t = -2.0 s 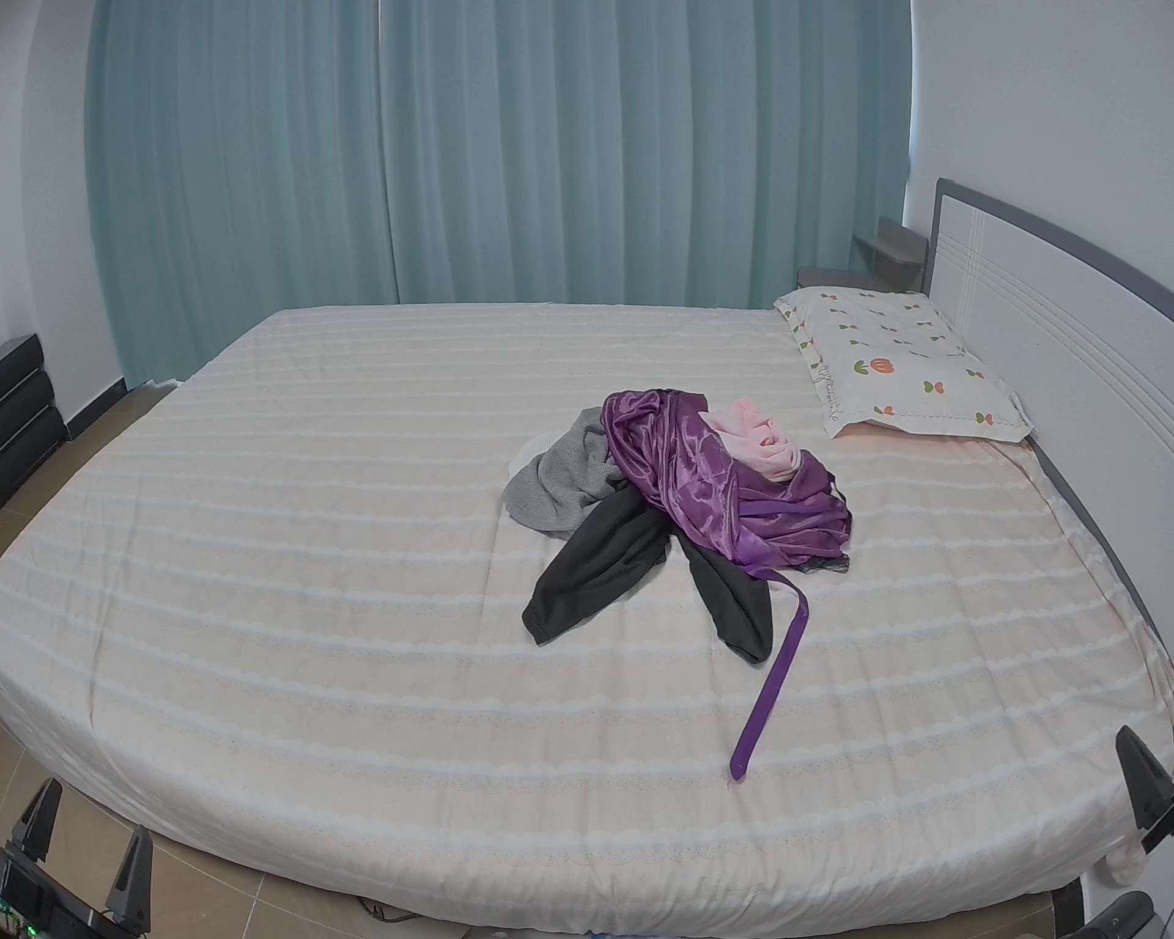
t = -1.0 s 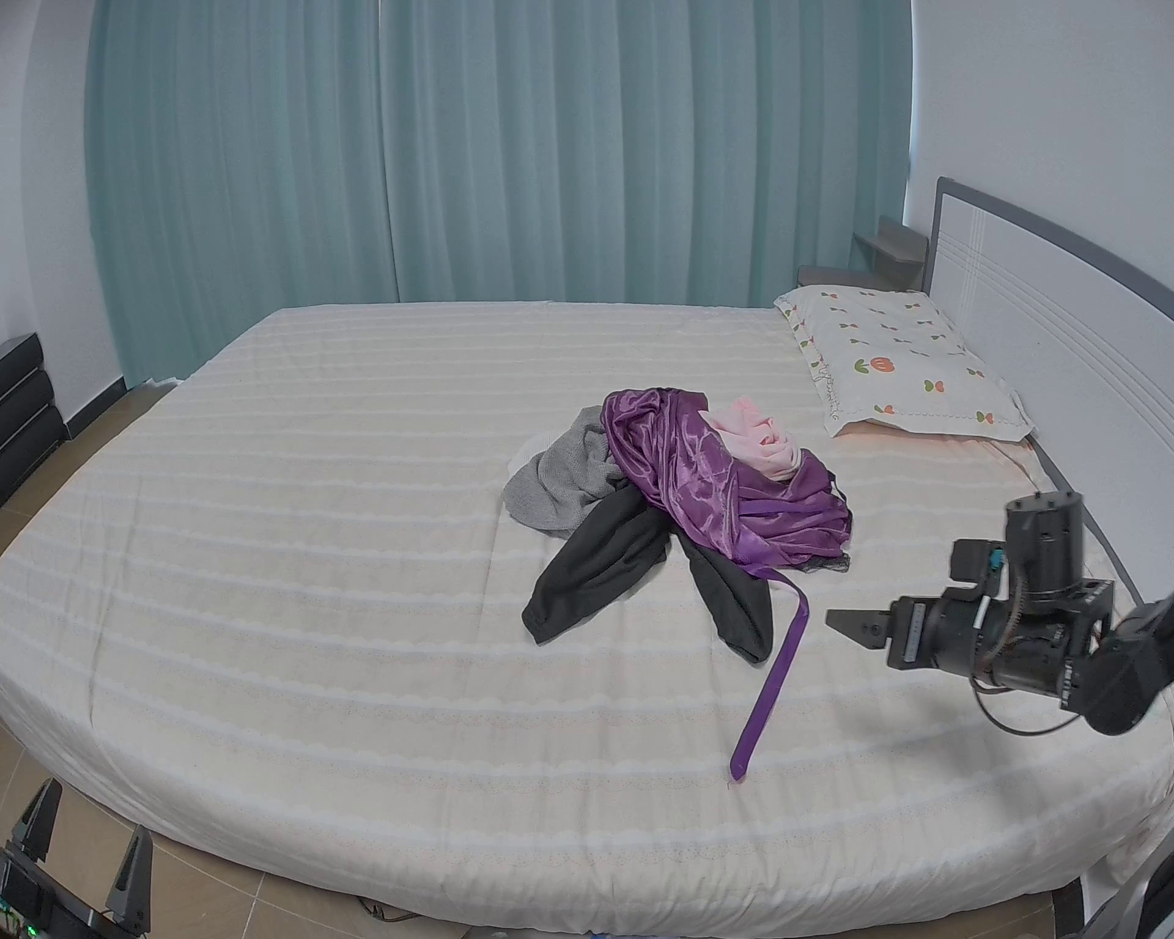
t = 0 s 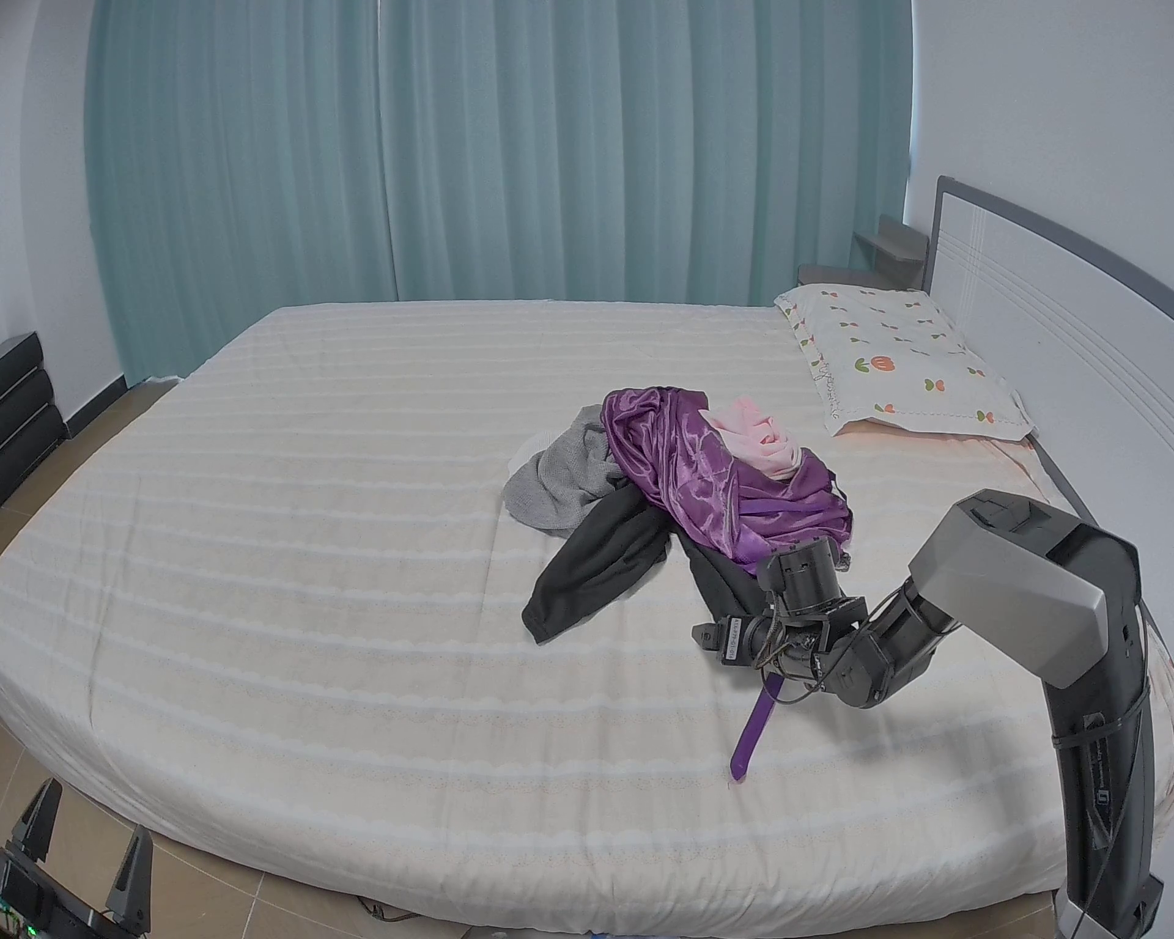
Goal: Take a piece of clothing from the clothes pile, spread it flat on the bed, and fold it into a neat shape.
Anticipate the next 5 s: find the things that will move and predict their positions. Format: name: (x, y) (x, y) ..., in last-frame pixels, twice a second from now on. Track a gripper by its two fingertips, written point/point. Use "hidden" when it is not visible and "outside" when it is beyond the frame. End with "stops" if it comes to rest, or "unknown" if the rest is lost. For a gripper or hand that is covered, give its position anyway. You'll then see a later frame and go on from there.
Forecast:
black T-shirt: (642, 565) (642, 565) (641, 565) (641, 561) (642, 552) (663, 553) (709, 539) (722, 536) stops
robot's left gripper: (58, 782)/(141, 827) (58, 782)/(141, 827) (58, 782)/(141, 828) (58, 782)/(141, 828) (57, 781)/(140, 827) (0, 720)/(70, 776) (89, 655)/(167, 719) (277, 633)/(365, 683) (430, 658)/(520, 695) (496, 649)/(578, 679) (528, 628)/(604, 652)
robot's right gripper: (701, 630)/(775, 637) (708, 616)/(781, 624) (734, 622)/(740, 622) (726, 613)/(732, 615) (743, 567)/(749, 569) (772, 524)/(778, 526) (807, 387)/(812, 391) (818, 349)/(822, 354) (801, 362)/(806, 366) (781, 337)/(786, 341) (774, 328)/(779, 332)

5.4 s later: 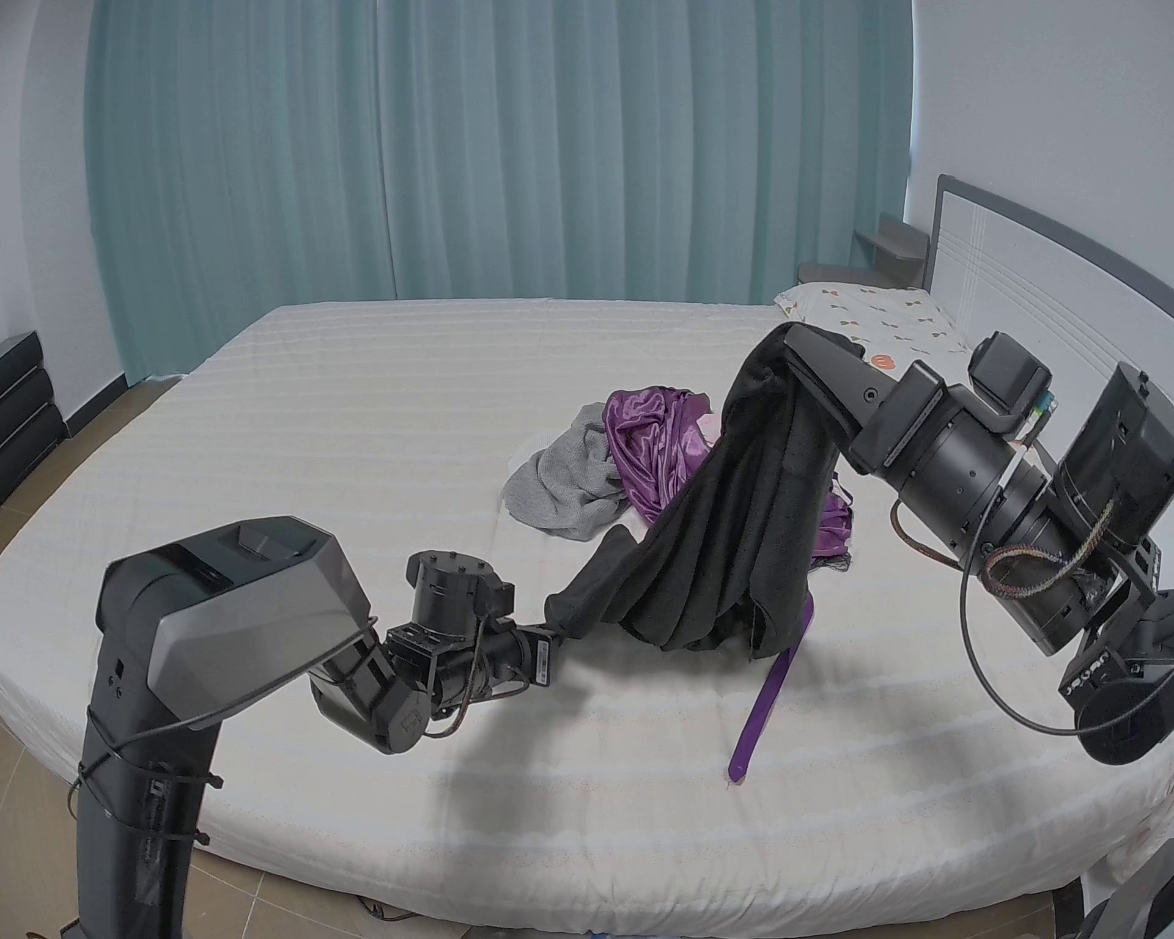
black T-shirt: (730, 528) (703, 514) (671, 565) (640, 634) (628, 647) (626, 635) (632, 628) (646, 630) (664, 635) (682, 640) (691, 647)
robot's left gripper: (543, 627)/(547, 628) (459, 503)/(463, 501) (389, 451)/(393, 448) (408, 584)/(413, 580) (408, 624)/(413, 621) (403, 625)/(408, 622) (400, 617)/(404, 614) stops
robot's right gripper: (798, 339)/(803, 343) (843, 350)/(848, 354) (848, 383)/(852, 387) (826, 558)/(830, 562) (839, 588)/(843, 591) (848, 574)/(852, 578) stops

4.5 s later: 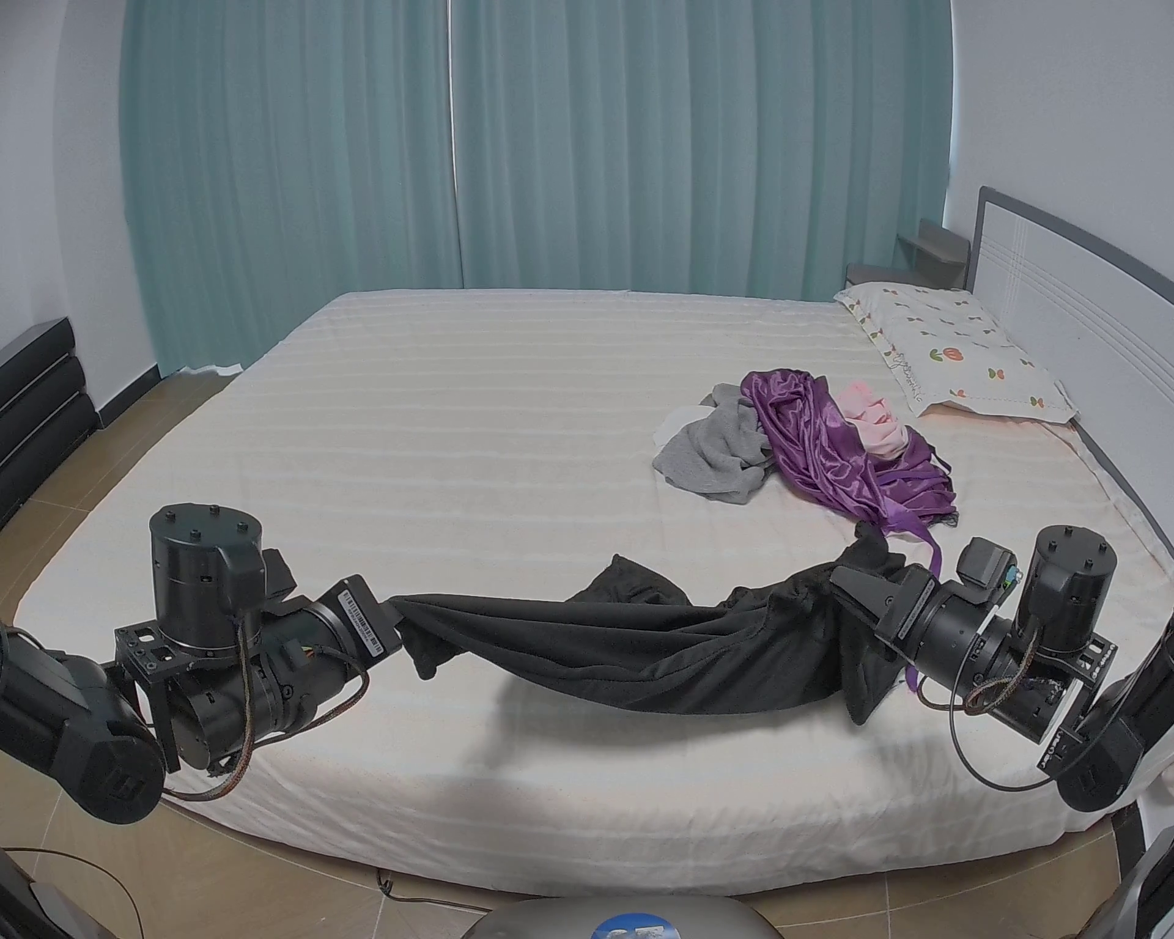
black T-shirt: (682, 640) (691, 647) (699, 655) (700, 657) (690, 623) (671, 564) (660, 525) (658, 544) (658, 611) (655, 673) (651, 692)
robot's left gripper: (397, 610)/(401, 607) (396, 608)/(401, 605) (397, 608)/(401, 605) (391, 603)/(396, 600) (384, 622)/(388, 619) (329, 589)/(334, 586) (319, 337)/(323, 331) (406, 345)/(409, 341) (444, 417)/(448, 414) (474, 497)/(478, 494) (440, 542)/(492, 490)
robot's right gripper: (838, 577)/(842, 580) (839, 575)/(843, 578) (841, 574)/(844, 578) (850, 575)/(853, 578) (885, 591)/(889, 594) (990, 499)/(992, 504) (1026, 242)/(1028, 250) (919, 286)/(923, 292) (857, 364)/(862, 368) (833, 460)/(838, 463) (804, 488)/(857, 523)

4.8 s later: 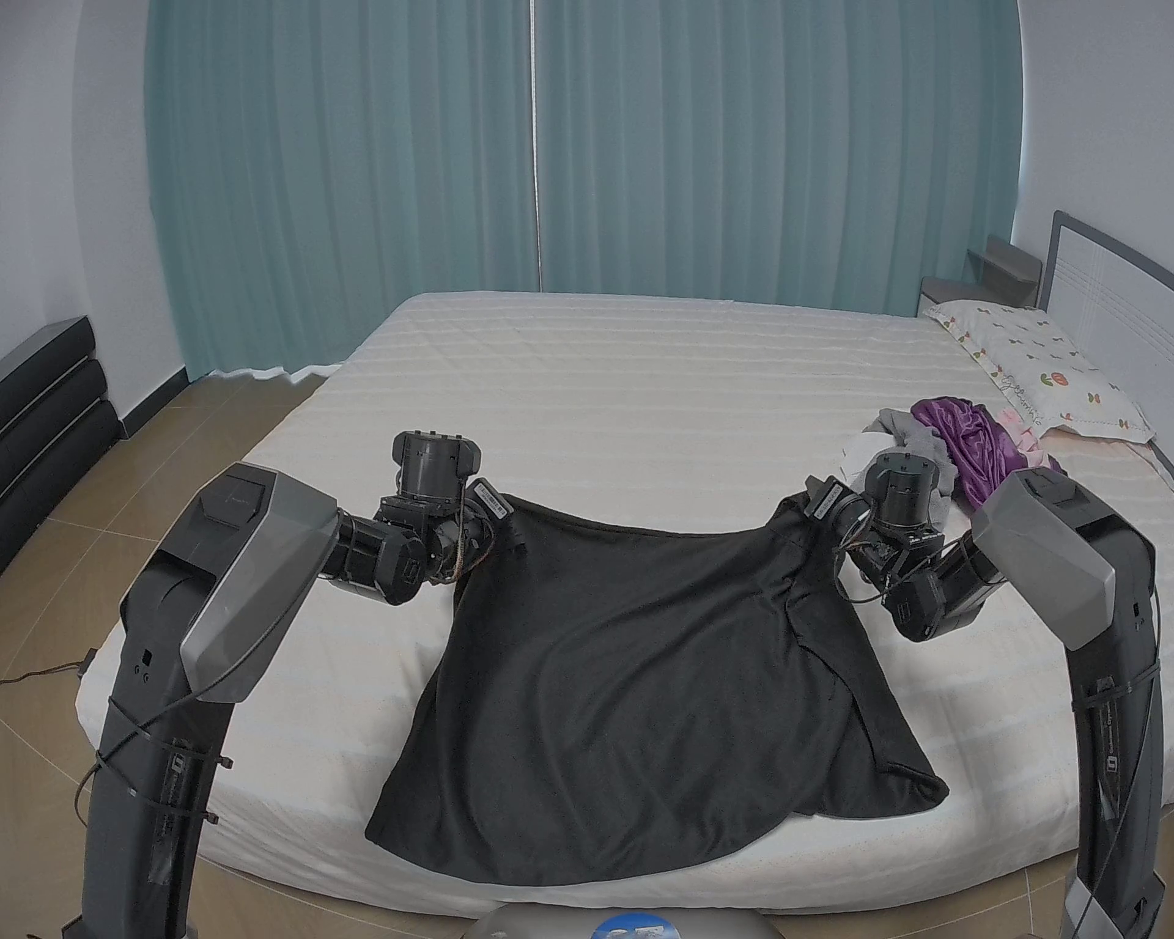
robot's left gripper: (471, 529)/(498, 502) (415, 539)/(467, 486) (420, 577)/(476, 526) (402, 595)/(456, 534) (384, 636)/(431, 560) (411, 662)/(451, 580) (409, 680)/(448, 598) stops
robot's right gripper: (813, 484)/(842, 504) (840, 468)/(889, 510) (840, 516)/(890, 555) (832, 557)/(886, 594) (823, 592)/(883, 623) (798, 604)/(863, 631) (787, 604)/(856, 621) (876, 574)/(935, 599) (899, 549)/(950, 582) (817, 565)/(877, 590) (849, 603)/(853, 604)

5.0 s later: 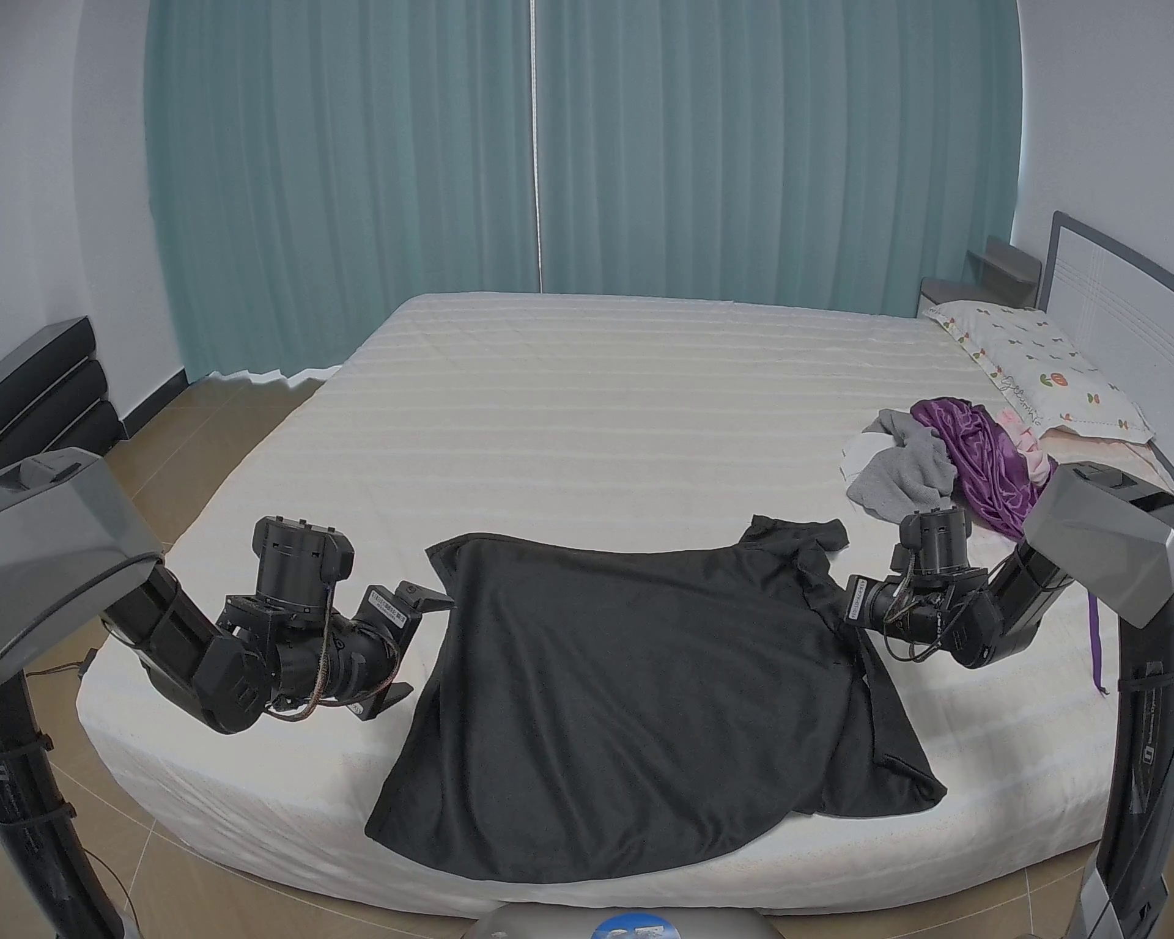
black T-shirt: (649, 699) (659, 695) (662, 693) (662, 693) (662, 693) (661, 675) (653, 670) (618, 674) (608, 677) stops
robot's left gripper: (410, 683)/(449, 603) (410, 683)/(449, 602) (410, 683)/(449, 603) (401, 685)/(441, 604) (386, 712)/(427, 631) (393, 725)/(433, 643) (393, 725)/(432, 643) (391, 721)/(432, 639) (345, 761)/(399, 698) (312, 798)/(369, 754) (294, 824)/(357, 790)
robot's right gripper: (849, 603)/(853, 604) (895, 577)/(899, 579) (901, 573)/(925, 585) (890, 581)/(938, 616) (912, 617)/(946, 664) (905, 646)/(937, 693) (897, 662)/(930, 708) (894, 666)/(928, 711) (887, 674)/(922, 718) stops

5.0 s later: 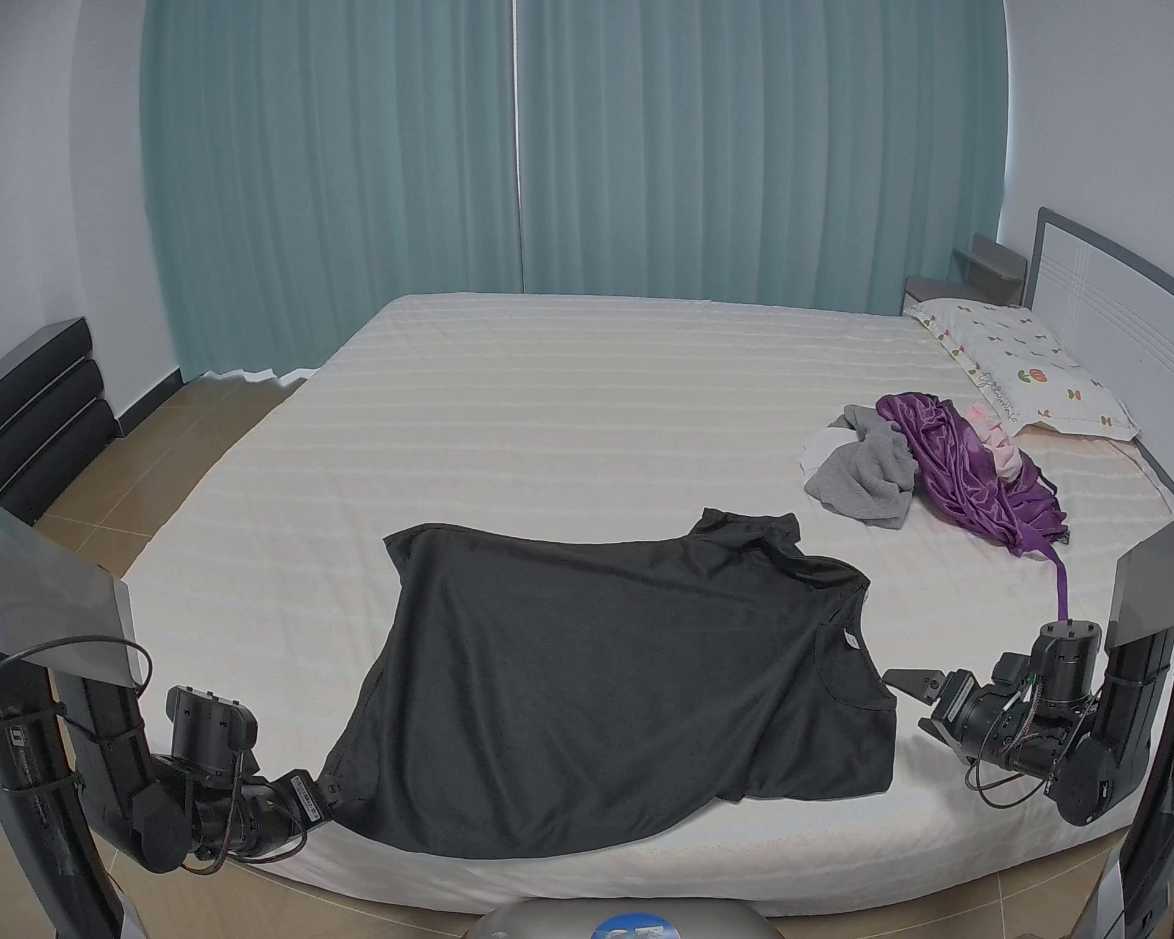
black T-shirt: (607, 680) (608, 680) (609, 680) (611, 676) (609, 671) (605, 653) (602, 640) (598, 638) (598, 638) (598, 638) (606, 646)
robot's left gripper: (294, 824)/(357, 790) (311, 808)/(361, 779) (313, 778)/(317, 775) (304, 753)/(307, 751) (301, 749)/(305, 746) (294, 729)/(297, 726) (293, 708)/(296, 705) (301, 711)/(304, 707) (302, 716)/(305, 713) stops
robot's right gripper: (886, 678)/(922, 722) (888, 682)/(923, 726) (885, 703)/(925, 742) (865, 735)/(910, 770) (882, 745)/(885, 748) (898, 666)/(900, 668) (873, 602)/(875, 604) (815, 558)/(857, 599) (819, 635)/(864, 675) (800, 672)/(830, 698) (843, 707)/(846, 709)

